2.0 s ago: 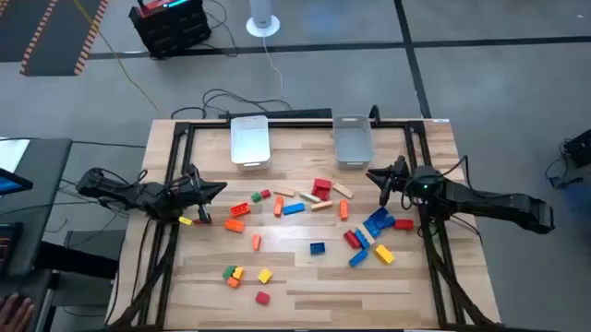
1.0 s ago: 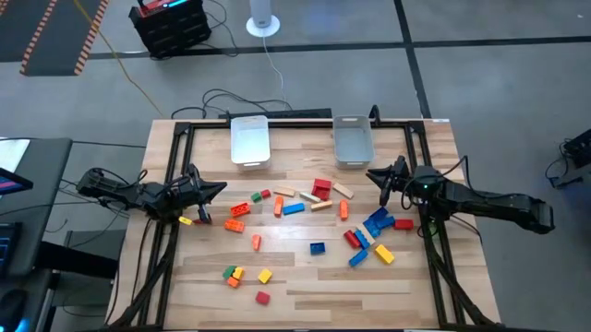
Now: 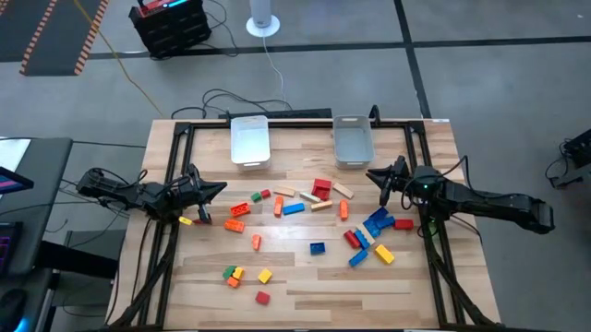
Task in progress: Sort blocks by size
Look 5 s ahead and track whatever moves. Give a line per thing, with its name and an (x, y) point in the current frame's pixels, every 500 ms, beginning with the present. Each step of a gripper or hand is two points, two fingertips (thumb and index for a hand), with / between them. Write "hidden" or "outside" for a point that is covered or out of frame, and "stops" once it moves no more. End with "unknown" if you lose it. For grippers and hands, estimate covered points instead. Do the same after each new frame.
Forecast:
robot's left gripper: (228, 185)/(228, 185) (228, 185)/(228, 185) (228, 185)/(228, 185) (228, 185)/(228, 185) (228, 185)/(228, 185) (227, 183)/(227, 183) (227, 182)/(227, 182) (223, 189)/(223, 190) (225, 202)/(226, 204) (232, 213)/(238, 220) (241, 203)/(247, 210)
robot's right gripper: (366, 175)/(368, 171) (366, 175)/(368, 171) (366, 175)/(368, 171) (366, 175)/(368, 171) (366, 175)/(368, 171) (366, 174)/(368, 170) (367, 165)/(368, 164) (362, 169)/(363, 168) (345, 167)/(347, 163) (337, 175)/(340, 164) (337, 175)/(340, 163)

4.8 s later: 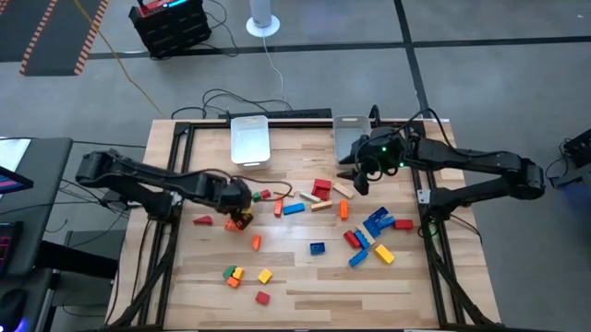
red-orange studded brick: hidden hidden hidden hidden (253, 148) (249, 152) (248, 145) (251, 143) hidden hidden (264, 139)
robot's left gripper: (239, 204)/(245, 211) (242, 203)/(247, 210) (241, 207)/(245, 215) (244, 206)/(246, 209) (255, 146)/(258, 148) (249, 148)/(252, 150) (248, 136)/(257, 143) (252, 142)/(259, 150) (262, 136)/(263, 149) (261, 131)/(266, 143) (263, 134)/(268, 147)
robot's right gripper: (337, 176)/(340, 164) (336, 174)/(339, 162) (336, 171)/(339, 160) (336, 169)/(340, 157) (337, 164)/(341, 153) (335, 161)/(339, 151) (335, 160)/(340, 150) (335, 161)/(340, 151) (327, 161)/(331, 150) (292, 157)/(297, 148) (271, 141)/(276, 133)

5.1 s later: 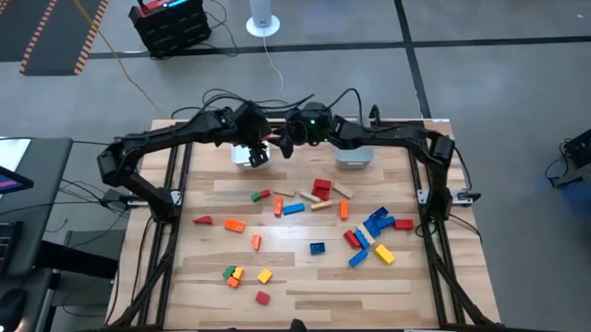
small green block: (257, 196) (257, 196) (257, 196) hidden hidden hidden hidden hidden hidden hidden (305, 155)
robot's left gripper: (261, 134)/(266, 146) (255, 134)/(260, 146) (252, 135)/(257, 147) (256, 173)/(259, 185) (254, 190)/(259, 201) (254, 193)/(259, 204) (258, 197)/(260, 201) (260, 198)/(260, 199) (268, 189)/(268, 189) (289, 159)/(289, 159) (305, 151)/(305, 151)
robot's right gripper: (267, 140)/(272, 133) (260, 136)/(265, 129) (264, 134)/(270, 129) (300, 143)/(305, 134) (332, 159)/(338, 149) (341, 155)/(348, 146) (342, 156)/(349, 146) (342, 155)/(349, 146) (338, 158)/(344, 148) (324, 173)/(324, 158) (310, 161)/(312, 144)

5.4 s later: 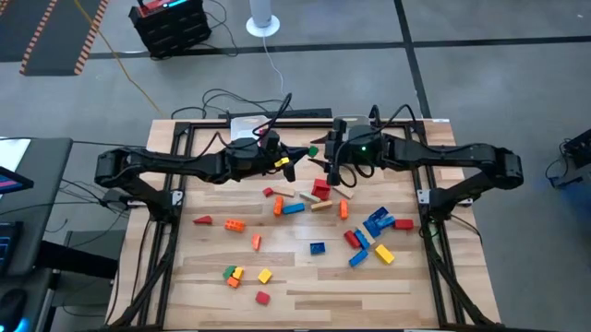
small red block: (268, 192) (268, 192) (268, 192) hidden hidden hidden hidden hidden (287, 167) (301, 149) (304, 138)
robot's left gripper: (309, 149)/(309, 149) (311, 151)/(311, 151) (299, 155)/(304, 159) (281, 164)/(288, 170) (275, 180)/(281, 187) (265, 189)/(270, 198) (265, 188)/(269, 197) (271, 192)/(271, 192) (285, 164)/(285, 164) (297, 149)/(297, 149) (300, 138)/(300, 138)
robot's right gripper: (308, 159)/(311, 142) (312, 156)/(314, 146) (345, 143)/(349, 135) (355, 145)/(363, 138) (344, 147)/(350, 137) (333, 157)/(337, 146) (333, 157)/(338, 146) (334, 156)/(338, 146) (337, 149)/(340, 137) (314, 159)/(315, 141) (313, 145)/(315, 127)

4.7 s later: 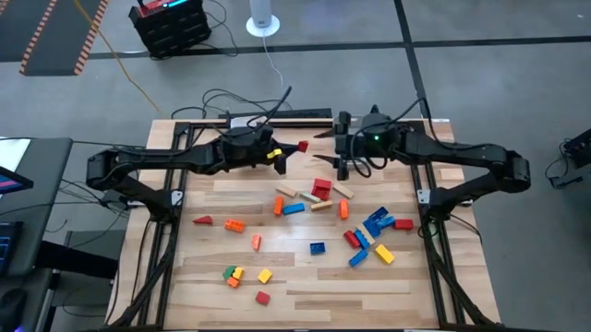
small red block: (303, 147) (305, 133) (306, 127) (312, 128) (321, 131) (324, 133) hidden hidden hidden hidden hidden
robot's left gripper: (298, 146)/(298, 146) (300, 133)/(300, 133) (300, 130)/(300, 130) (302, 131)/(302, 131) (299, 144)/(299, 144) (290, 136)/(293, 138) (250, 127)/(256, 129) (243, 131)/(249, 135) (245, 137)/(250, 141) stops
robot's right gripper: (314, 155)/(315, 137) (311, 146)/(314, 128) (310, 142)/(313, 123) (305, 135)/(309, 117) (324, 139)/(330, 122) (335, 138)/(342, 123) (316, 142)/(321, 129) (315, 140)/(318, 128) (321, 140)/(323, 131) stops

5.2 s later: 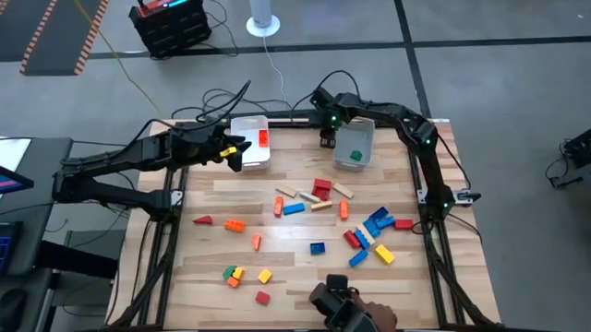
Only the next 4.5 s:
hand on the right: (349, 311)/(353, 293) (350, 322)/(355, 306) (351, 311)/(357, 292) (352, 310)/(358, 292) (353, 314)/(359, 299) outside outside outside outside outside
robot's right gripper: (321, 138)/(322, 131) (325, 144)/(325, 144) (323, 135)/(326, 126) (328, 139)/(329, 133) (332, 141)/(332, 139) (321, 158)/(322, 157) (323, 171)/(323, 162) (324, 176)/(325, 163) (328, 180)/(329, 168) (331, 180)/(331, 174)

